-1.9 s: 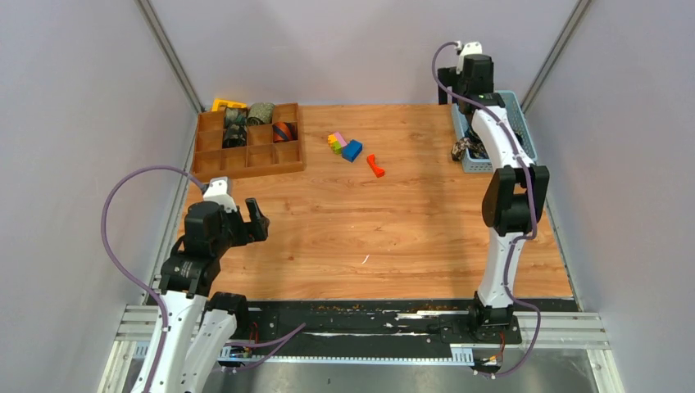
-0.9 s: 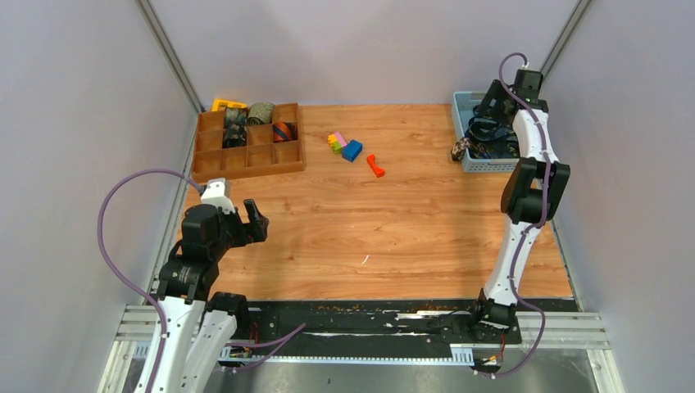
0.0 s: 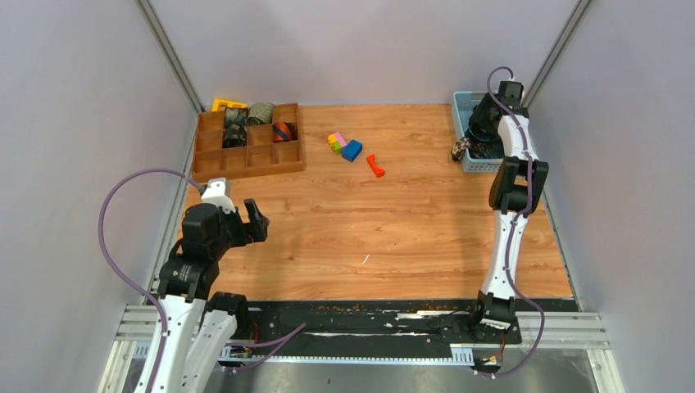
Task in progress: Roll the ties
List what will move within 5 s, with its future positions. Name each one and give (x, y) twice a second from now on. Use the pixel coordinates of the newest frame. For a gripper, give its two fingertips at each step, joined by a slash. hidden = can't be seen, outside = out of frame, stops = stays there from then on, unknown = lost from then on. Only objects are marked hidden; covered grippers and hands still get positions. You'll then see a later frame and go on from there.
dark blue floral tie: (491, 132) (490, 130) (487, 101) (456, 89) (430, 140) (418, 201) (421, 230) (397, 237) (377, 244) stops
robot's left gripper: (237, 224)/(267, 219) (237, 224)/(267, 219) (238, 223)/(267, 219) (237, 223)/(267, 219) (237, 223)/(267, 219) (237, 223)/(267, 219) (237, 223)/(267, 219) (238, 223)/(267, 219) (237, 223)/(267, 219) (237, 223)/(267, 219) (252, 216)/(280, 214)
robot's right gripper: (474, 122)/(489, 131) (478, 115)/(480, 115) (496, 31)/(498, 32) outside (444, 10)/(446, 10) (419, 126)/(420, 126) (402, 166)/(403, 166) (331, 196)/(331, 195) (310, 212)/(327, 201) (365, 217)/(392, 212) (405, 249)/(435, 251)

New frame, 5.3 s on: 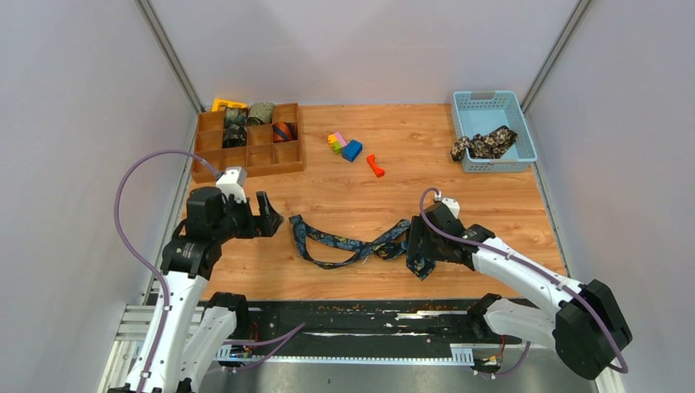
dark blue floral tie: (372, 245) (372, 245) (371, 245) (368, 242) (376, 235) (392, 228) (397, 226) (397, 226) (397, 225) (397, 224) (391, 220)
robot's left gripper: (255, 218)/(282, 218) (255, 221)/(282, 220) (255, 221)/(282, 221) (255, 221)/(282, 220) (256, 221)/(283, 221) (265, 226)/(290, 223) (299, 228)/(323, 238) (329, 235)/(342, 258) (339, 249)/(340, 255) (344, 226)/(344, 226) (333, 206)/(333, 207)
robot's right gripper: (409, 250)/(438, 254) (414, 251)/(435, 256) (420, 255)/(422, 255) (426, 243)/(427, 243) (456, 222)/(457, 222) (455, 198)/(480, 202) (440, 211)/(466, 218) (423, 228)/(447, 234) stops

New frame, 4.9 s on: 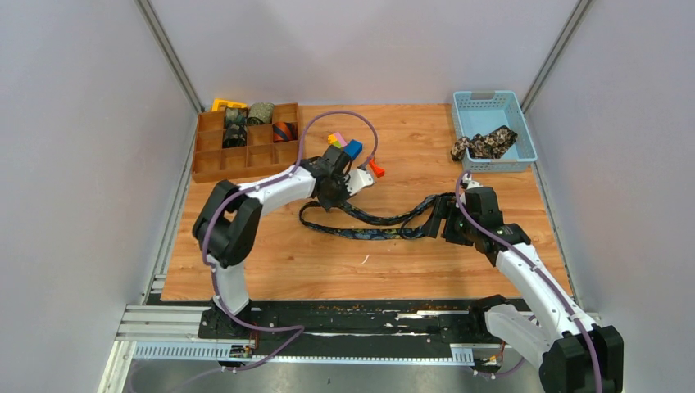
dark blue floral tie: (391, 220) (391, 219) (391, 219) (391, 219) (391, 219) (391, 219) (384, 219) (372, 218) stops
robot's left gripper: (333, 205)/(333, 205) (318, 192)/(334, 210) (288, 203)/(315, 204) (299, 230)/(326, 224) (323, 243)/(346, 231) (349, 231)/(350, 230) (322, 228)/(322, 228) (277, 226)/(278, 226) (269, 202)/(299, 198) (294, 234)/(316, 238) (298, 240)/(321, 246)
robot's right gripper: (423, 229)/(446, 234) (421, 229)/(445, 234) (417, 223)/(442, 228) (420, 224)/(445, 231) (423, 229)/(448, 238) (424, 231)/(449, 239) (426, 232)/(451, 241) (424, 231)/(449, 239) (412, 229)/(436, 231) (369, 214)/(391, 204) (345, 210)/(363, 197)

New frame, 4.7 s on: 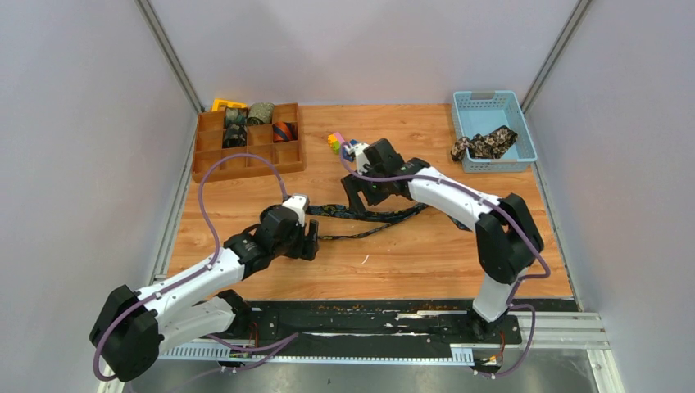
dark blue floral tie: (369, 218) (369, 218) (369, 220) (373, 227) (380, 226) (386, 223) (387, 223) (387, 223) (387, 223) (390, 226) (380, 216)
robot's left gripper: (296, 241)/(318, 246) (302, 241)/(322, 246) (306, 245)/(322, 248) (308, 244)/(321, 246) (316, 225)/(328, 226) (319, 215)/(330, 215) (320, 200)/(338, 204) (377, 195)/(393, 211) (401, 216)/(410, 226) (414, 236)/(414, 236) (394, 222)/(395, 222)
robot's right gripper: (352, 209)/(372, 196) (345, 212)/(356, 204) (346, 222)/(346, 221) (344, 244)/(344, 244) (343, 229)/(351, 223) (359, 205)/(375, 198) (414, 204)/(441, 207) (455, 200)/(480, 212) (470, 201)/(496, 215) (467, 201)/(492, 214) (445, 207)/(470, 218)

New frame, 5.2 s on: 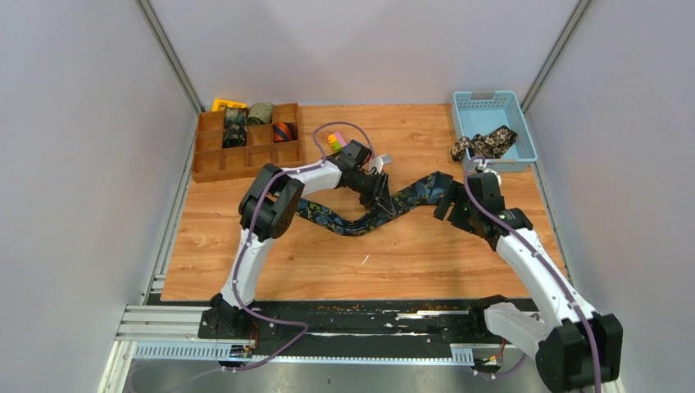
dark blue floral tie: (374, 211) (372, 211) (370, 212) (370, 212) (376, 210) (375, 214) (373, 224) (376, 231) (376, 231) (376, 231) (395, 225)
robot's left gripper: (391, 215)/(395, 214) (378, 203)/(389, 201) (348, 186)/(363, 189) (313, 202)/(328, 206) (310, 196)/(323, 200) (307, 204)/(317, 206) (313, 237)/(323, 240) (299, 213)/(326, 221) (285, 227)/(312, 229) (282, 236)/(306, 238) (288, 238)/(308, 240)
robot's right gripper: (436, 212)/(461, 222) (421, 202)/(442, 210) (408, 185)/(420, 188) (408, 186)/(418, 188) (422, 196)/(431, 198) (434, 201)/(443, 203) (438, 204)/(446, 206) (444, 200)/(457, 202) (432, 224)/(446, 227) (438, 225)/(451, 228) (466, 216)/(479, 221)

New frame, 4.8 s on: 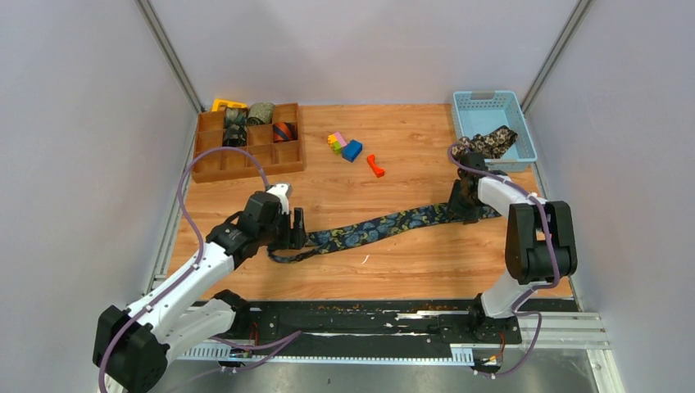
dark blue floral tie: (384, 228) (417, 218) (417, 218) (417, 218) (417, 218) (417, 218) (417, 218) (419, 218) (423, 217) stops
robot's left gripper: (286, 237)/(307, 239) (292, 239)/(311, 241) (292, 243)/(311, 246) (290, 237)/(309, 240) (265, 213)/(288, 216) (259, 213)/(282, 218) (259, 214)/(282, 219) (261, 215)/(284, 219) (267, 222)/(289, 224) (273, 222)/(293, 222) (279, 231)/(298, 229)
robot's right gripper: (452, 218)/(465, 222) (484, 204)/(498, 208) (459, 188)/(475, 190) (385, 214)/(401, 207) (341, 227)/(350, 213) (339, 242)/(345, 229) (338, 247)/(343, 237) (336, 235)/(336, 234) (333, 226)/(333, 225) (333, 228)/(337, 219) (341, 200)/(353, 186)

